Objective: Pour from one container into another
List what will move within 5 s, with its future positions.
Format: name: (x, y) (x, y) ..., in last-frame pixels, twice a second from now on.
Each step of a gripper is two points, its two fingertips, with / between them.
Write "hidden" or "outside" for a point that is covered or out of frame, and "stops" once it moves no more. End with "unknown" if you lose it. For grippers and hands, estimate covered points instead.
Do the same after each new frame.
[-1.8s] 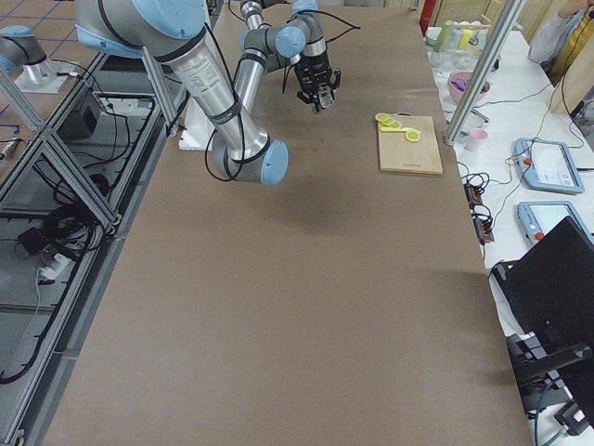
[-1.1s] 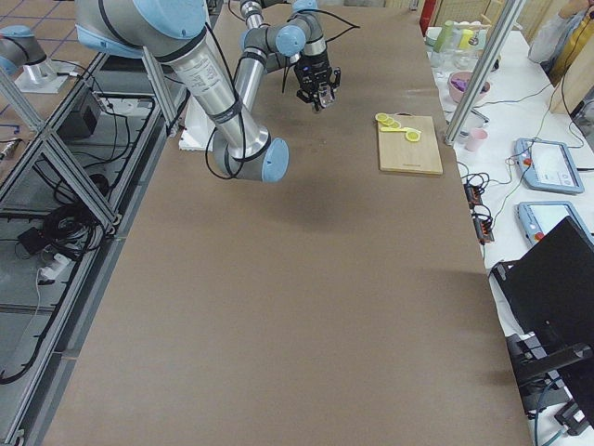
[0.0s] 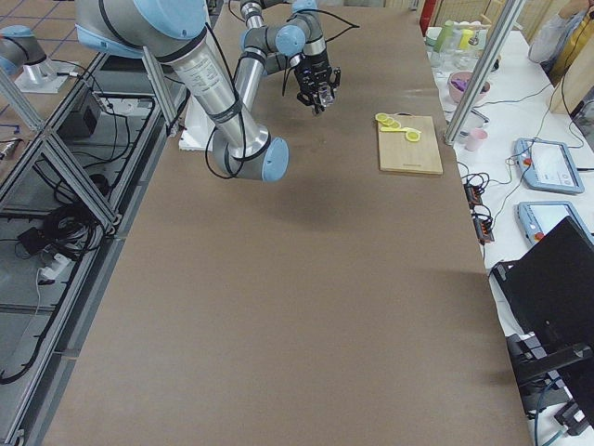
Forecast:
small clear glass cup: (325, 96) (324, 93) (324, 90) (323, 87) (330, 95) (337, 104) (345, 123) (354, 145) hidden hidden hidden
metal jigger: (316, 107) (317, 107) (317, 107) (317, 108) (320, 107) (322, 106) (332, 95) (345, 81) (349, 70) (351, 61) (350, 54)
robot's left gripper: (323, 111)/(319, 113) (323, 112)/(319, 114) (323, 112)/(319, 114) (323, 112)/(319, 114) (323, 113)/(318, 115) (326, 111)/(321, 113) (338, 103)/(334, 105) (351, 92)/(347, 94) (358, 80)/(354, 83) (355, 68)/(352, 71) (355, 60)/(352, 62)
robot's right gripper: (320, 103)/(332, 99) (320, 101)/(332, 97) (318, 98)/(330, 95) (318, 95)/(330, 91) (322, 94)/(334, 90) (330, 105)/(343, 103) (336, 123)/(350, 123) (347, 145)/(361, 145) (356, 172)/(371, 173) (356, 197)/(371, 198) (354, 215)/(369, 215)

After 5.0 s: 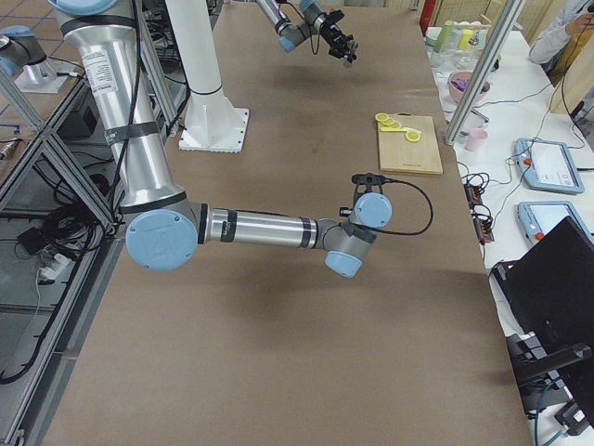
metal jigger: (350, 54) (348, 56) (346, 58) (335, 58) (323, 57) (321, 61) (321, 64) (323, 66) (325, 67) (329, 68) (334, 68)
robot's left gripper: (355, 60)/(352, 62) (360, 60)/(357, 62) (353, 63)/(350, 66) (345, 59)/(342, 62) (328, 60)/(326, 62) (325, 63)/(323, 65) (325, 68)/(323, 71) (326, 69)/(324, 71) (329, 71)/(328, 73) (337, 72)/(335, 75) (341, 71)/(340, 74)
robot's right gripper: (354, 214)/(369, 214) (354, 221)/(369, 223) (354, 223)/(369, 226) (358, 216)/(373, 220) (354, 206)/(367, 211) (349, 202)/(361, 208) (340, 208)/(352, 214) (332, 209)/(344, 214) (325, 210)/(338, 214) (321, 213)/(334, 215) (321, 213)/(334, 216)

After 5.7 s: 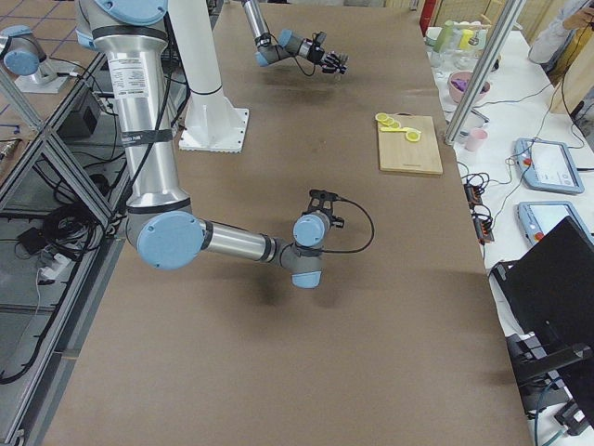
robot's right gripper: (321, 215)/(334, 217) (321, 215)/(334, 218) (321, 215)/(334, 218) (322, 215)/(334, 217) (321, 214)/(335, 217) (316, 211)/(339, 218) (318, 205)/(342, 212) (333, 200)/(358, 210) (355, 211)/(377, 230) (369, 248)/(383, 275) (366, 269)/(372, 299)

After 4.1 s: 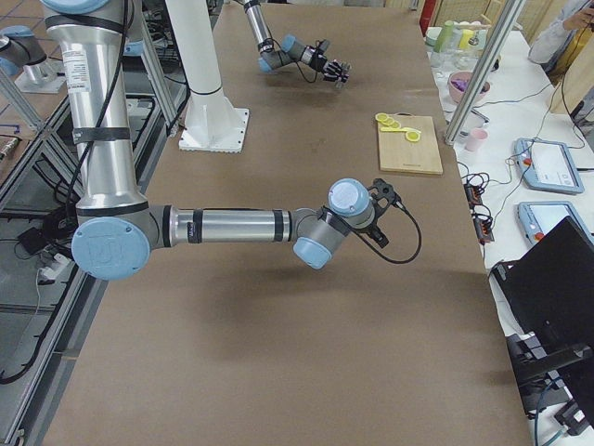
robot's left gripper: (347, 79)/(346, 82) (347, 79)/(346, 81) (347, 79)/(346, 82) (347, 78)/(345, 82) (348, 77)/(344, 83) (347, 73)/(340, 85) (346, 71)/(339, 82) (340, 66)/(333, 77) (336, 54)/(327, 64) (336, 45)/(328, 59) (347, 45)/(338, 59)
robot's right gripper: (360, 220)/(380, 242) (370, 257)/(382, 285) (364, 272)/(368, 303) (352, 284)/(350, 317) (344, 291)/(339, 323) (343, 293)/(338, 325) (343, 293)/(340, 326) (341, 296)/(338, 330) stops

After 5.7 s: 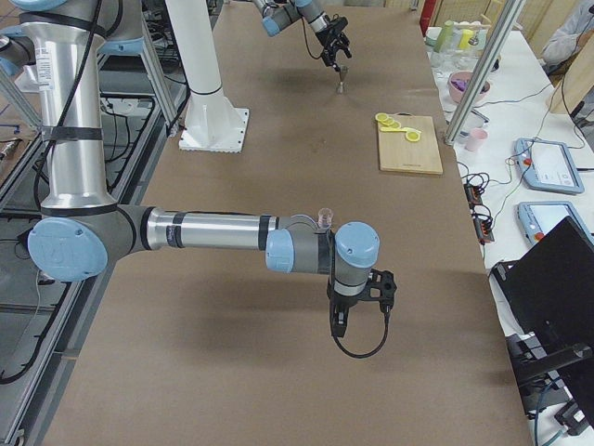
robot's left gripper: (350, 58)/(339, 71) (351, 48)/(341, 57) (338, 30)/(333, 37) (331, 15)/(333, 20) (328, 7)/(331, 13) (327, 2)/(329, 8) outside/(331, 2) stops

